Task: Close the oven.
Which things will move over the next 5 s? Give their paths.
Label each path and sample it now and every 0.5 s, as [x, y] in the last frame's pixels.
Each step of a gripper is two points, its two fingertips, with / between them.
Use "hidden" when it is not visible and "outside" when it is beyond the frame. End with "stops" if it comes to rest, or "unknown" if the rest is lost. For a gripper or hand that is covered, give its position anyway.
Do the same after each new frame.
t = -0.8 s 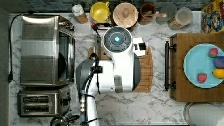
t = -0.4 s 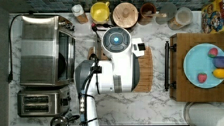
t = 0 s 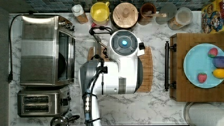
toaster oven glass door: [86, 60] [86, 60] [86, 60] [86, 60] [86, 60] [86, 60] [86, 60] [86, 60] [86, 59] [82, 59] [75, 58]
gripper: [118, 59]/[115, 58] [118, 60]/[115, 59] [121, 67]/[119, 67] [115, 66]/[112, 66] [109, 69]/[107, 69] [109, 67]/[107, 67] [102, 63]/[100, 63] [101, 62]/[99, 62] [101, 62]/[99, 62] [98, 62]/[96, 61] [91, 59]/[88, 59]

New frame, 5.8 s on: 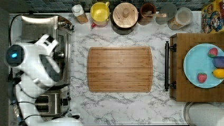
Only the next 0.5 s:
gripper: [60, 56]/[57, 57] [56, 58]/[53, 58]

